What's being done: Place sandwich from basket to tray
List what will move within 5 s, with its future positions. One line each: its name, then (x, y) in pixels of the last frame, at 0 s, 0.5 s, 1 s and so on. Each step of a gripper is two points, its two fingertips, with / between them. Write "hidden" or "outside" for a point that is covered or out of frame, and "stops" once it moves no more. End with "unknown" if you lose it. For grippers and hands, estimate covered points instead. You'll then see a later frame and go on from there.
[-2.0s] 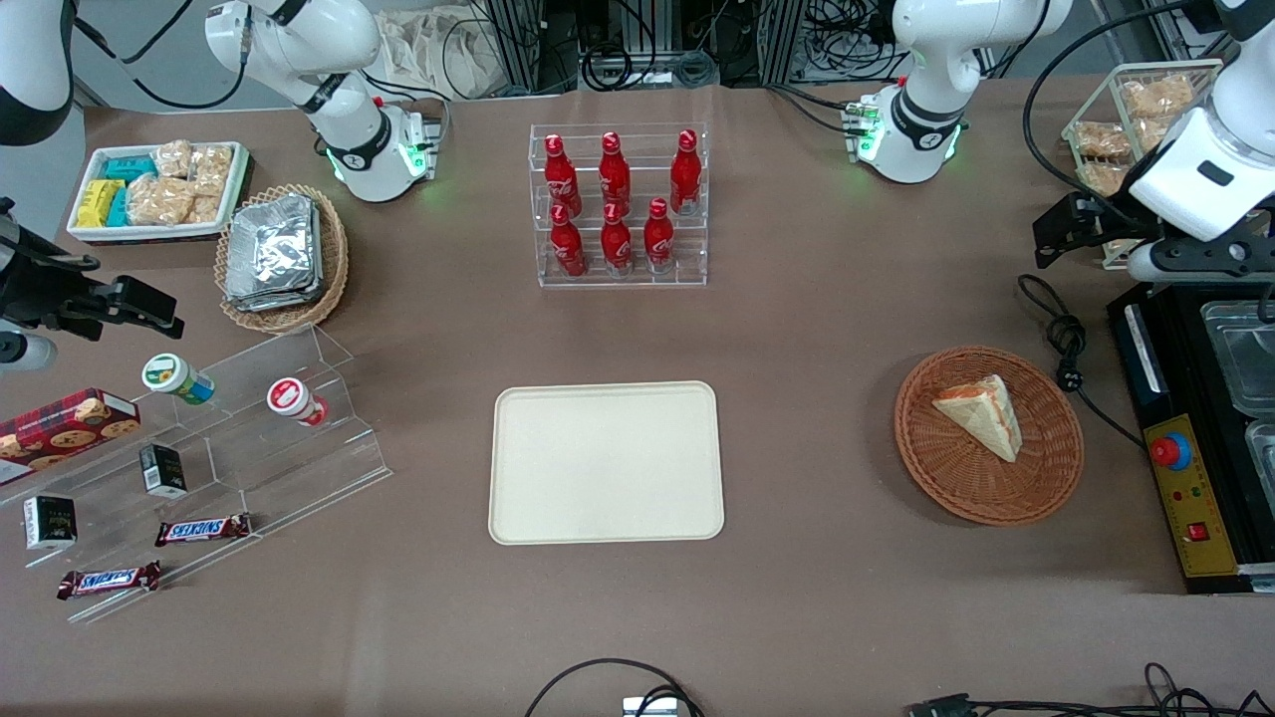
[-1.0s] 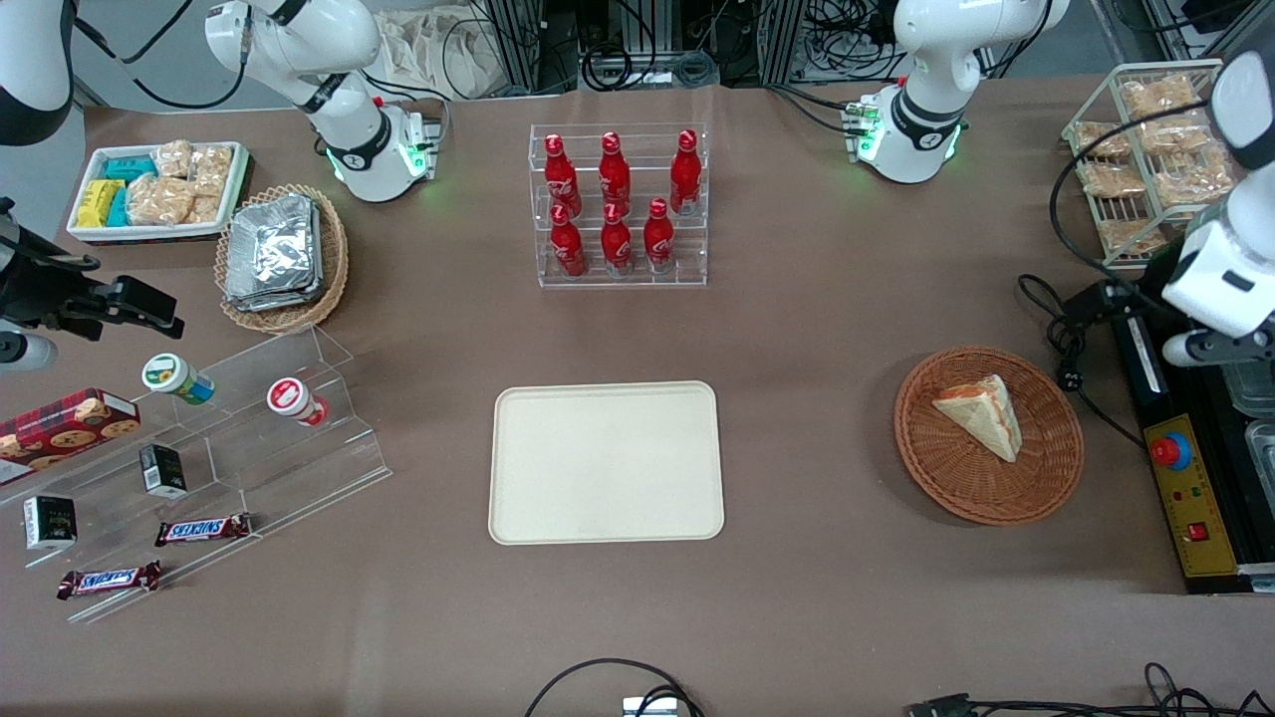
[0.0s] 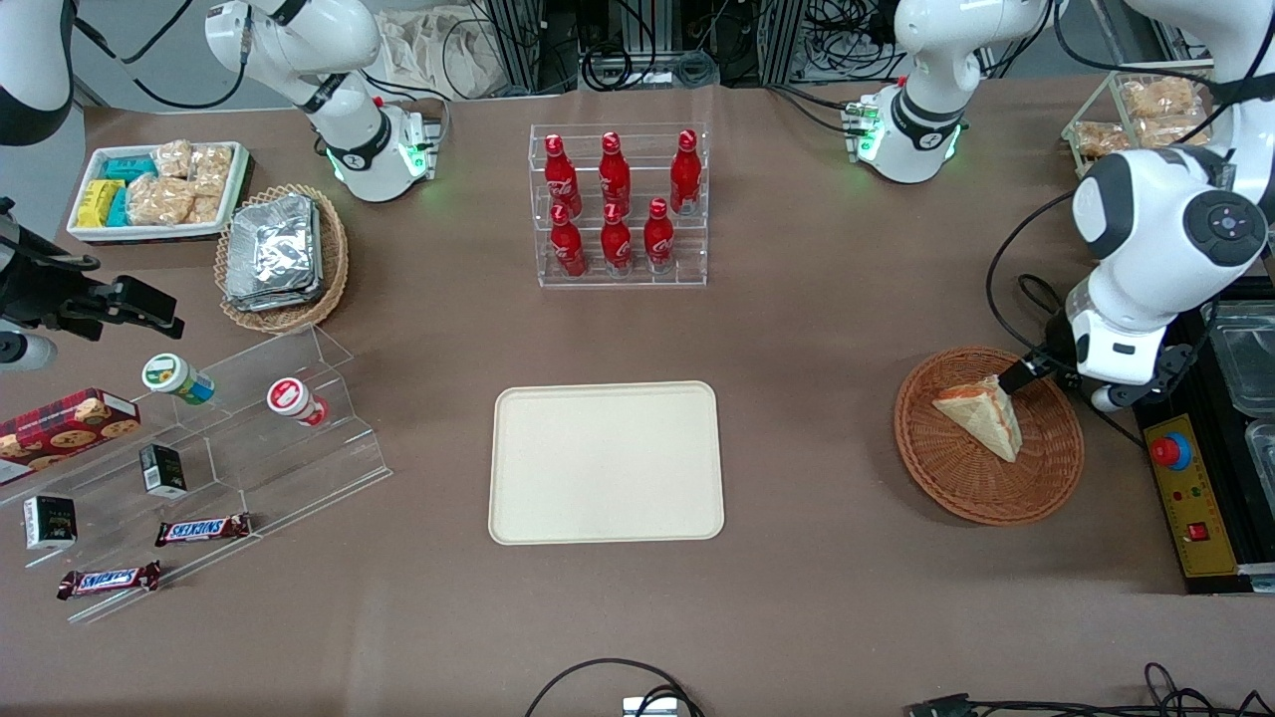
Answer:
triangular sandwich: (982, 414) (982, 414) (982, 414) (982, 414) (983, 416) (987, 420) (964, 421) (904, 420) (846, 421) (794, 433) (728, 456)
gripper: (1006, 387)/(1053, 357) (990, 408)/(1028, 374) (974, 417)/(1008, 381) (962, 415)/(995, 381) (966, 410)/(986, 390) (978, 408)/(986, 400) (971, 394)/(982, 388) (898, 388)/(914, 384) (842, 383)/(864, 382) (795, 391)/(808, 391) (719, 419)/(731, 420)

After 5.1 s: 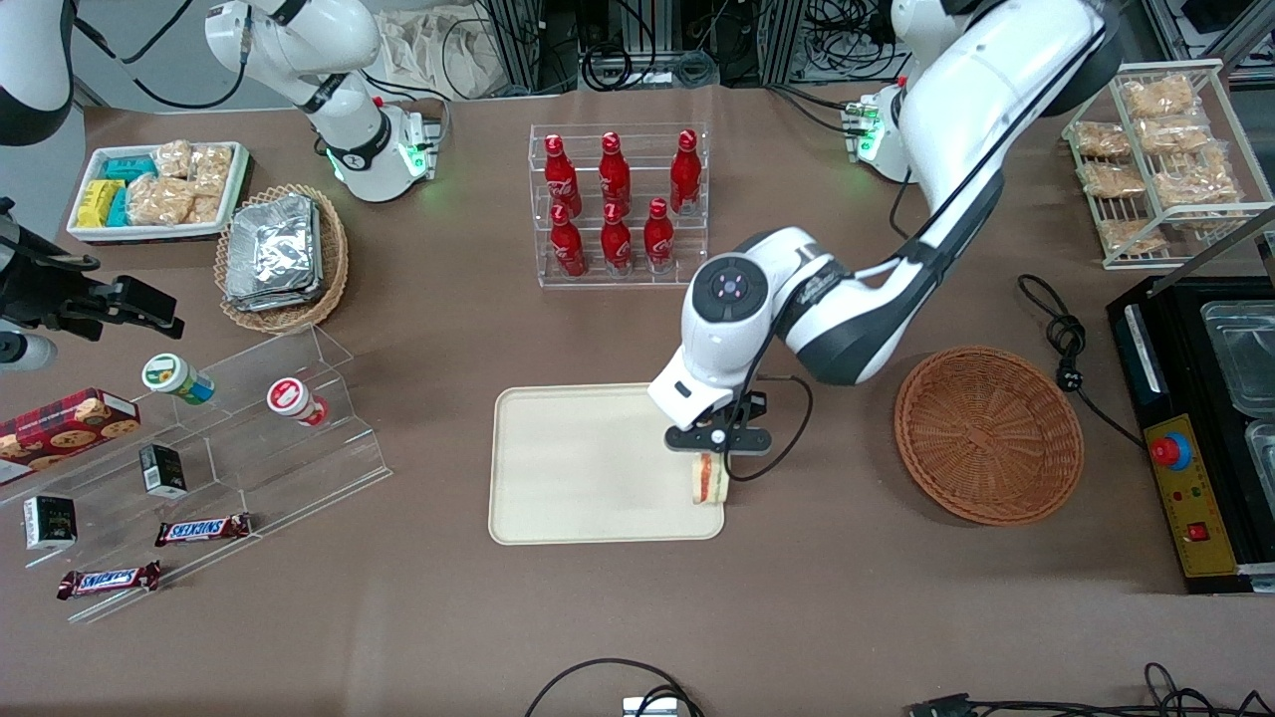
triangular sandwich: (707, 464) (693, 458) (679, 451) stops
gripper: (706, 426)/(718, 426) (677, 425)/(688, 426) (672, 426)/(685, 426) (651, 429)/(697, 427) (645, 439)/(699, 431) (680, 457)/(738, 443) (751, 473)/(813, 449) (858, 460)/(927, 435) (946, 422)/(1022, 403) (1030, 378)/(1110, 369) (1092, 304)/(1181, 302)

